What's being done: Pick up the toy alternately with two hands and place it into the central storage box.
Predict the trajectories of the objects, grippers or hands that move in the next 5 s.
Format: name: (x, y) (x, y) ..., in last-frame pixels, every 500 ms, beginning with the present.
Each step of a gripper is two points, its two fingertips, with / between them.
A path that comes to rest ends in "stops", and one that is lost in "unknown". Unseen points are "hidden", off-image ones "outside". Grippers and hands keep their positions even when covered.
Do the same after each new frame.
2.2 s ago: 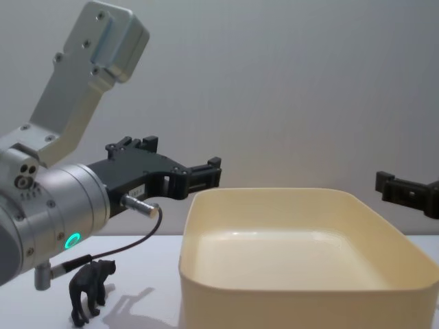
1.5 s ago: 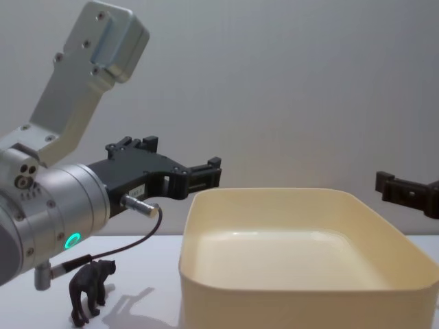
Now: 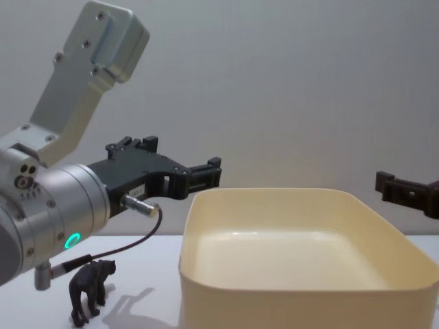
orange toy tiger: hidden hidden hidden hidden hidden hidden hidden hidden hidden (420, 152) (378, 208)
right gripper: (380, 181)/(438, 171) outside outside outside outside outside outside outside outside (414, 171)/(425, 168) (372, 169)/(374, 166)

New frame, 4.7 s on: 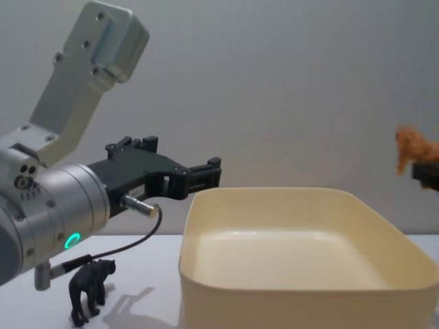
orange toy tiger: (420, 152) (350, 245) (334, 264) stops
right gripper: (414, 171)/(425, 168) (345, 167)/(341, 165) (338, 159)/(331, 157) (402, 156)/(407, 156) outside outside outside outside outside outside (417, 171)/(425, 167)

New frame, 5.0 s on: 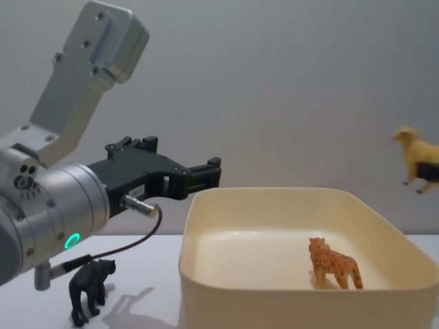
yellow toy sheep: (423, 158) (363, 250) (385, 300) stops
black toy panther: (90, 287) (90, 287) (90, 287) (90, 287) (90, 287) (88, 286) (84, 284) (80, 281) (84, 261) (110, 201) (160, 162)
left gripper: (152, 143)/(215, 166) (152, 143)/(215, 166) (139, 145)/(204, 167) (95, 184)/(163, 202) (69, 225)/(136, 239) (68, 257)/(124, 268) (65, 270)/(105, 279) (62, 283)/(86, 290) (67, 269)/(84, 276) (94, 210)/(110, 215) (147, 170)/(161, 175)
right gripper: (417, 171)/(425, 167) (363, 171)/(355, 169) (336, 173)/(329, 171) (332, 174)/(325, 172) stops

